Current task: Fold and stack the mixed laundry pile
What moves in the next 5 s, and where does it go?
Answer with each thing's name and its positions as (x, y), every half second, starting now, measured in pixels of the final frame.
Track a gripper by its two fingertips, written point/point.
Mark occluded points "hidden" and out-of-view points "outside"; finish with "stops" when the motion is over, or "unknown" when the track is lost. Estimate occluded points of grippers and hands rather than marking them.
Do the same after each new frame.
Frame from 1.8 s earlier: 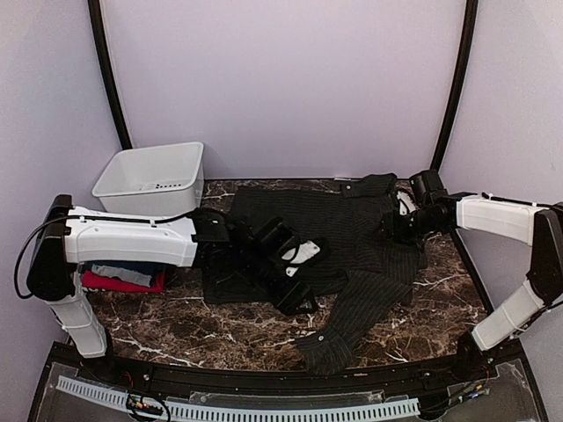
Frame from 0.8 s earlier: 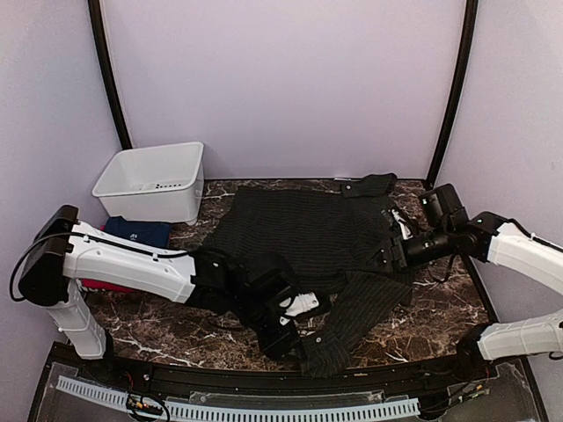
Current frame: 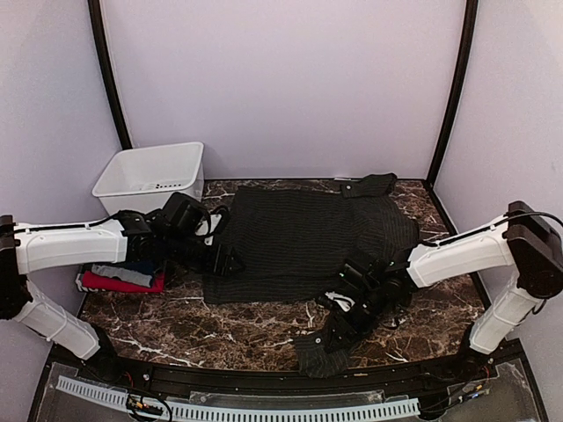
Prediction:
dark pinstriped shirt: (317, 256) (315, 249) (314, 249) (315, 257) (314, 258) (314, 259) (313, 260) (313, 260) (316, 251) (316, 249) (317, 238)
robot's left gripper: (226, 267)/(244, 268) (206, 270)/(226, 268) (214, 251)/(230, 249) (197, 254)/(213, 248) (221, 301)/(238, 299) (205, 325)/(221, 322) (207, 334)/(224, 328) (226, 339)/(230, 338) (248, 259)/(248, 259) (243, 238)/(244, 239) (202, 194)/(218, 200)
robot's right gripper: (327, 351)/(337, 347) (327, 239)/(328, 239) (309, 239)/(310, 238) (230, 314)/(243, 304) (286, 262)/(297, 255) (277, 303)/(282, 299) (250, 340)/(255, 336) (265, 288)/(278, 278) (272, 261)/(284, 246) (269, 269)/(269, 256) (297, 222)/(297, 222)

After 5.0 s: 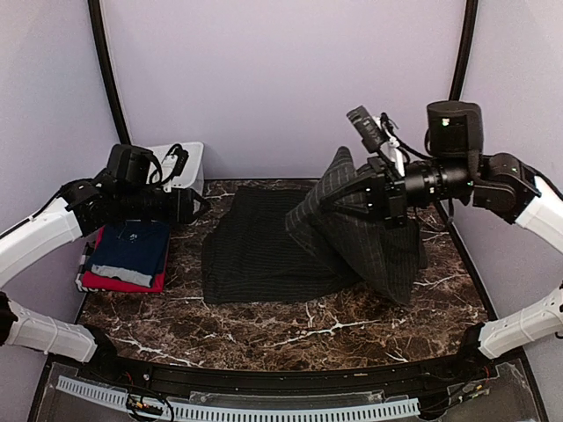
dark pinstriped shirt: (317, 237) (328, 243) (329, 244) (327, 250) (315, 259) (309, 261) (306, 266) stops
robot's left gripper: (196, 207)/(211, 208) (203, 298)/(217, 296) (203, 305)/(219, 300) (199, 299)/(200, 298) (194, 324)/(195, 324) (200, 277)/(219, 278) (287, 269)/(301, 297) (260, 265)/(265, 307) (296, 268)/(301, 282) (300, 300)/(300, 301) (326, 353)/(326, 354)
robot's right gripper: (321, 204)/(321, 204) (418, 210)/(417, 210) (427, 221)/(427, 221) (438, 232)/(438, 232) (410, 258)/(410, 258) (332, 246)/(332, 246) (293, 260)/(293, 260) (298, 250)/(299, 249) (291, 242)/(291, 242) (340, 184)/(347, 183) (345, 258)/(356, 260)

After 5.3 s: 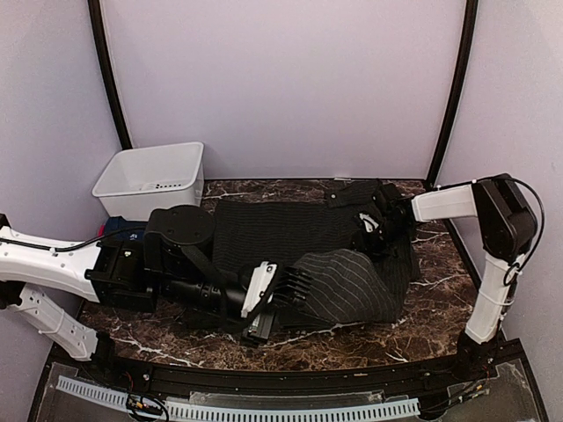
dark pinstriped shirt: (304, 263) (304, 263) (304, 263) (306, 268) (305, 267) (305, 267) (308, 280) (311, 293) stops
robot's left gripper: (333, 324)/(332, 325) (331, 261)/(331, 262) (325, 249)/(325, 252) (320, 296)/(320, 297) (247, 293)/(259, 297) (229, 237)/(247, 236) (224, 292)/(238, 292) (217, 227)/(236, 225) (235, 217)/(252, 218) (241, 211)/(257, 212) (234, 214)/(250, 216)
robot's right gripper: (347, 258)/(359, 260) (376, 209)/(385, 208) (353, 248)/(358, 244) (359, 216)/(371, 219) (347, 240)/(361, 242) (341, 246)/(353, 246) (356, 267)/(372, 266) (378, 199)/(391, 202) (382, 226)/(394, 228) (394, 234)/(394, 234) (395, 212)/(398, 212)

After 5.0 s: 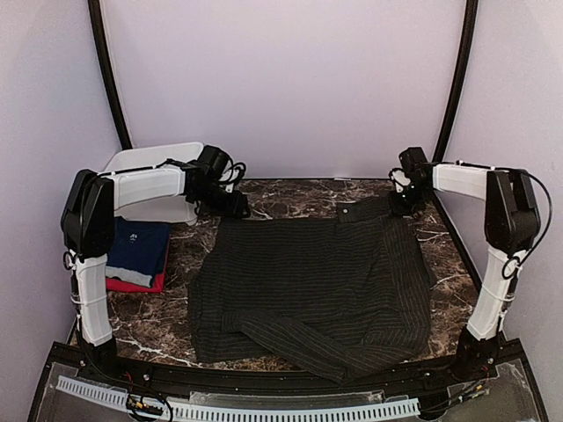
robot's left gripper: (234, 214)/(250, 216) (227, 232)/(244, 234) (216, 235)/(233, 239) (230, 189)/(250, 195) (229, 209)/(244, 219) (221, 207)/(229, 216) (219, 222)/(224, 229) (222, 225)/(222, 225) (223, 217)/(223, 218) (221, 226)/(221, 227) (213, 257)/(213, 258)
robot's right gripper: (395, 212)/(398, 212) (395, 232)/(408, 230) (396, 223)/(411, 225) (374, 192)/(387, 198) (369, 200)/(369, 200) (371, 163)/(371, 163) (368, 162)/(368, 162) (368, 157)/(368, 157) (379, 146)/(379, 146) (398, 163)/(398, 163) (422, 216)/(422, 216)

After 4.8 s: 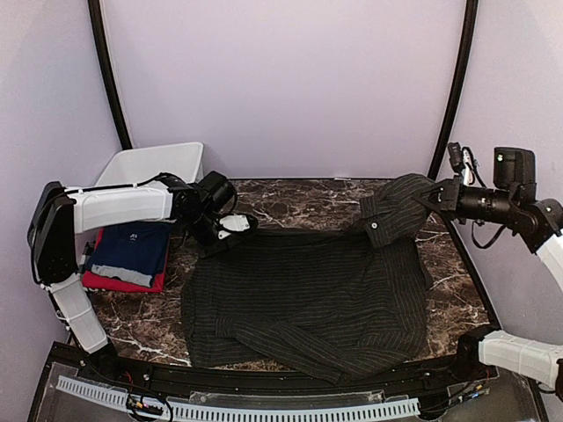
dark pinstriped shirt: (314, 291) (312, 302) (310, 306) stops
robot's left gripper: (219, 250)/(219, 251) (213, 264)/(213, 265) (215, 266)/(217, 274) (219, 217)/(231, 237) (226, 210)/(245, 228) (279, 281)/(296, 291) (293, 305)/(304, 308) (308, 277)/(308, 277) (353, 316)/(353, 319) (321, 330)/(324, 355) (322, 321)/(332, 327)
robot's right gripper: (414, 195)/(414, 195) (422, 246)/(422, 247) (414, 285)/(414, 285) (392, 304)/(392, 304) (328, 257)/(337, 260) (334, 241)/(346, 242) (349, 254)/(361, 254) (364, 258)/(376, 260) (387, 226)/(397, 230) (377, 243)/(385, 246) (375, 255)/(384, 257)

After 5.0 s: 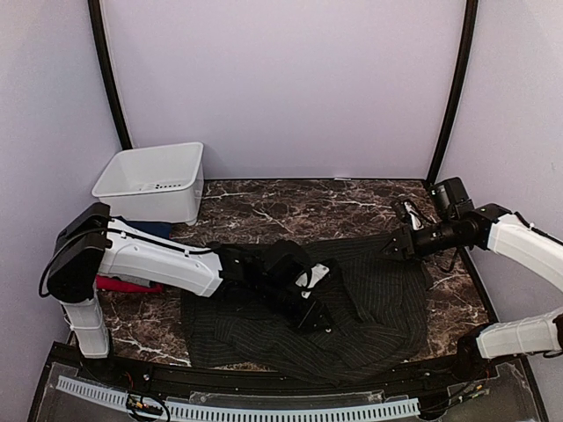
robot's left gripper: (321, 318)/(332, 325) (321, 326)/(334, 330) (326, 319)/(339, 323) (334, 325)/(335, 325) (382, 313)/(382, 314) (384, 250)/(384, 251) (286, 238)/(287, 238) (237, 251)/(237, 251) (219, 257)/(224, 257) (229, 251)/(243, 252) (216, 254)/(229, 254)
robot's right gripper: (375, 255)/(383, 257) (376, 253)/(384, 256) (376, 254)/(384, 256) (376, 253)/(384, 255) (373, 241)/(381, 244) (365, 245)/(372, 248) (378, 220)/(390, 224) (374, 228)/(384, 233) (371, 238)/(381, 242) (371, 247)/(380, 250) (374, 245)/(383, 248)

